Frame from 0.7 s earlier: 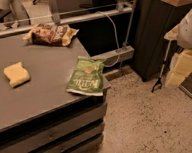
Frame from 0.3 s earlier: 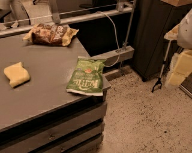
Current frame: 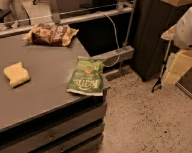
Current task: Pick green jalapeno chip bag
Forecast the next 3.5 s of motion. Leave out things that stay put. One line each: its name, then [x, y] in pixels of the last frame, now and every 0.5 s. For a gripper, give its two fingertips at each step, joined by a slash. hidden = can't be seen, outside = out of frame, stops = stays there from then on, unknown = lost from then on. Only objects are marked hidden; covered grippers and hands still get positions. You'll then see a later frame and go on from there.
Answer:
green jalapeno chip bag: [87, 76] [87, 76] [87, 76] [87, 76] [87, 76] [86, 74] [87, 71] [88, 68]
robot gripper: [164, 85]/[162, 37] [138, 82]/[136, 41] [120, 77]/[120, 43] [107, 74]/[110, 44] [99, 75]/[104, 49] [95, 73]/[100, 54] [95, 68]/[98, 56] [95, 63]/[97, 58]

